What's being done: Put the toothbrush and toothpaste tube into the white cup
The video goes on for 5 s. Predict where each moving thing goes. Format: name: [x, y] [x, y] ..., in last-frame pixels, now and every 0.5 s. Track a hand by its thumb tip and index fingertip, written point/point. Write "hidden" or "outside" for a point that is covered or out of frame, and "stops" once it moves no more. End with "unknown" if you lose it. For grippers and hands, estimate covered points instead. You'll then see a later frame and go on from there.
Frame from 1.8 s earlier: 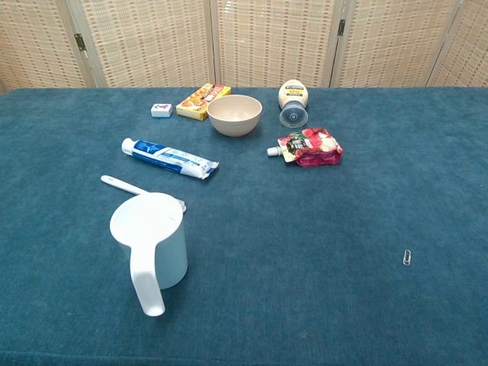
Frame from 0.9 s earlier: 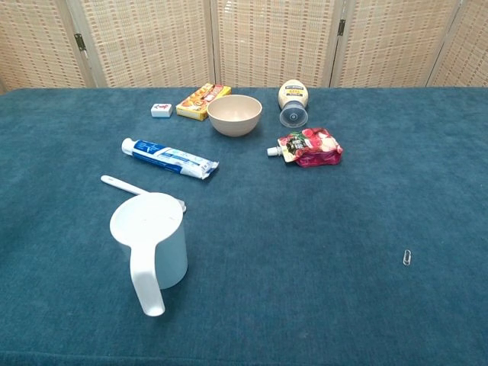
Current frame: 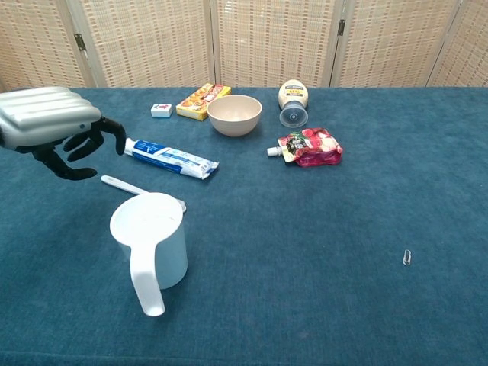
white toothbrush: [143, 193] [143, 193] [143, 193] [143, 193] [142, 194] [130, 172] [112, 126] [95, 97] [102, 136] [125, 159] [149, 194]
left robot hand: [96, 172]/[120, 153] [123, 186]/[142, 171] [131, 197]/[148, 184] [130, 200]/[146, 189] [130, 200]/[143, 190] [123, 178]/[129, 169] [111, 138]/[114, 131] [99, 125]/[105, 116] [105, 166]/[113, 156] [125, 185]/[132, 175] [116, 153]/[142, 132]

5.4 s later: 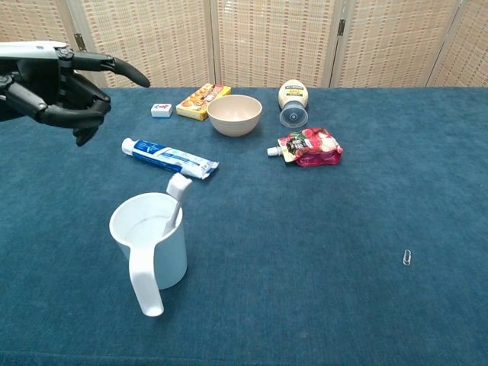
blue and white toothpaste tube: [170, 159] [170, 159] [170, 159] [165, 164] [159, 172] [161, 172] [160, 159] [133, 117] [94, 67] [85, 77] [108, 127]
left robot hand: [102, 119]/[149, 85] [114, 129]/[139, 107] [139, 149]/[166, 124] [148, 166]/[173, 146] [150, 180]/[168, 165] [155, 184]/[173, 168] [159, 169]/[170, 153] [125, 118]/[135, 101] [79, 61]/[92, 41] [61, 68]/[96, 56] [89, 132]/[124, 117]

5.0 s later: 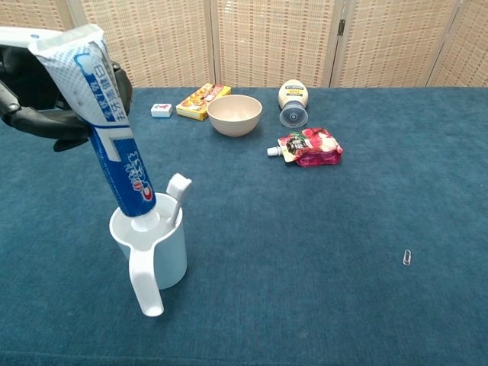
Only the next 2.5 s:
blue and white toothpaste tube: [108, 127] [118, 177] [124, 202] [126, 207] stops
left robot hand: [89, 132]/[124, 117] [103, 178]/[131, 163] [104, 201]/[148, 161] [80, 160]/[136, 93] [17, 105]/[40, 54] outside

